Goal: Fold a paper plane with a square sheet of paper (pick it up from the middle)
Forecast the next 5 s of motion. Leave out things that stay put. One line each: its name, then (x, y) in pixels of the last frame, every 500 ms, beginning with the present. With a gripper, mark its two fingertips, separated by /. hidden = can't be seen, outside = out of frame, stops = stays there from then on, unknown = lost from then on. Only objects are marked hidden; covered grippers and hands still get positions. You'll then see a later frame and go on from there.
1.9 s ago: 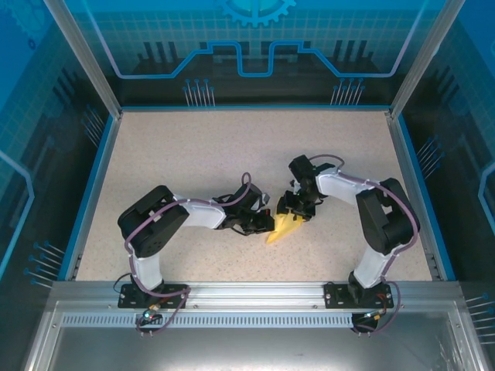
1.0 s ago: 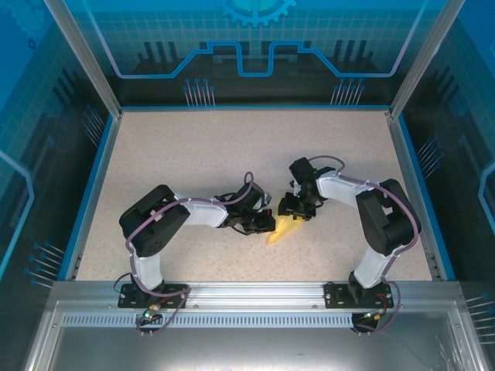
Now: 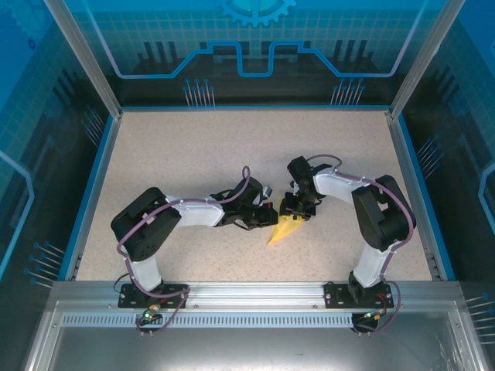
robot's right gripper: (285, 217)/(295, 220) (284, 217)/(295, 220) (285, 217)/(296, 220) (286, 219)/(296, 221) (286, 219)/(296, 221) (285, 216)/(295, 219) (285, 213)/(286, 213) (280, 221)/(280, 221) (282, 219)/(282, 219) (296, 203)/(296, 203) (285, 215)/(285, 215)

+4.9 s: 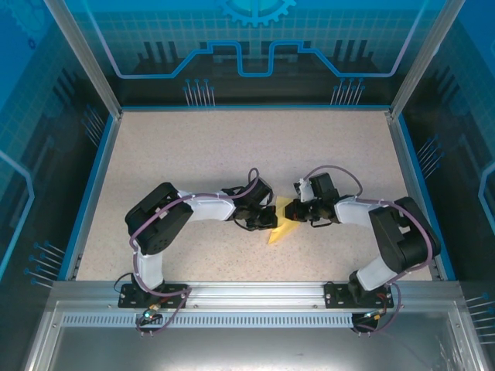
robot's left gripper: (274, 228)/(274, 228) (274, 228)/(274, 228) (275, 228)/(275, 228) (275, 228)/(275, 228) (275, 227)/(276, 227) (279, 216)/(279, 216) (277, 227)/(277, 227) (278, 228)/(278, 228) (277, 228)/(278, 228) (276, 228)/(277, 228) (278, 220)/(278, 220)
robot's right gripper: (284, 214)/(284, 214) (294, 204)/(294, 204) (304, 190)/(304, 190) (288, 203)/(288, 203) (283, 218)/(283, 218) (283, 218)/(283, 218) (283, 218)/(283, 218) (283, 211)/(287, 212) (289, 212)/(296, 214) (285, 212)/(294, 213) (284, 212)/(294, 213)

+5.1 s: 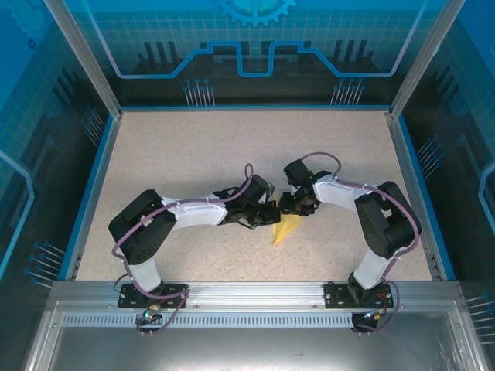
robot's right gripper: (284, 212)/(295, 213) (281, 212)/(294, 213) (281, 210)/(294, 213) (283, 208)/(293, 210) (283, 220)/(286, 220) (280, 221)/(282, 221) (281, 223)/(282, 223) (280, 223)/(282, 223) (280, 223)/(281, 223) (276, 224)/(277, 225) (272, 233)/(274, 233)

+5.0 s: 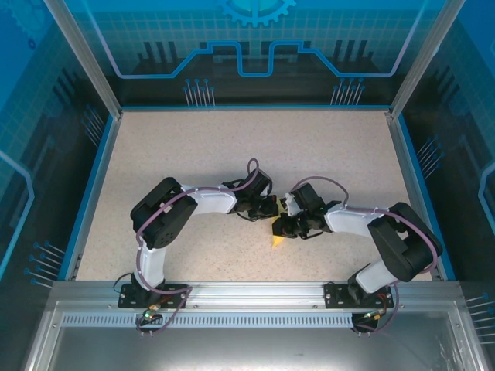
robot's left gripper: (275, 215)/(276, 215) (275, 215)/(276, 215) (275, 215)/(276, 215) (276, 215)/(276, 215) (276, 215)/(276, 215) (277, 210)/(277, 210) (276, 208)/(276, 208) (276, 211)/(277, 211) (268, 228)/(268, 228) stops
robot's right gripper: (272, 233)/(274, 233) (274, 236)/(275, 236) (271, 239)/(273, 239) (272, 243)/(273, 243) (271, 248)/(273, 248) (290, 218)/(291, 218) (283, 208)/(284, 208) (283, 208)/(284, 209) (283, 208)/(284, 209) (272, 208)/(273, 208) (270, 224)/(271, 224)

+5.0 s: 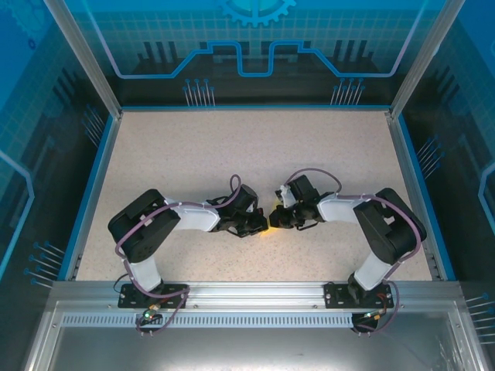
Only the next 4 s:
robot's left gripper: (266, 229)/(266, 229) (265, 230)/(265, 230) (263, 230)/(263, 230) (262, 231)/(262, 231) (261, 231)/(261, 231) (259, 232)/(262, 231) (243, 211)/(263, 205) (250, 214)/(266, 207) (270, 215)/(277, 212)
robot's right gripper: (270, 224)/(271, 224) (279, 210)/(280, 211) (278, 204)/(279, 204) (275, 215)/(275, 215) (295, 197)/(295, 197) (303, 185)/(308, 188) (286, 206)/(296, 214) (281, 201)/(291, 210) (282, 202)/(293, 211)

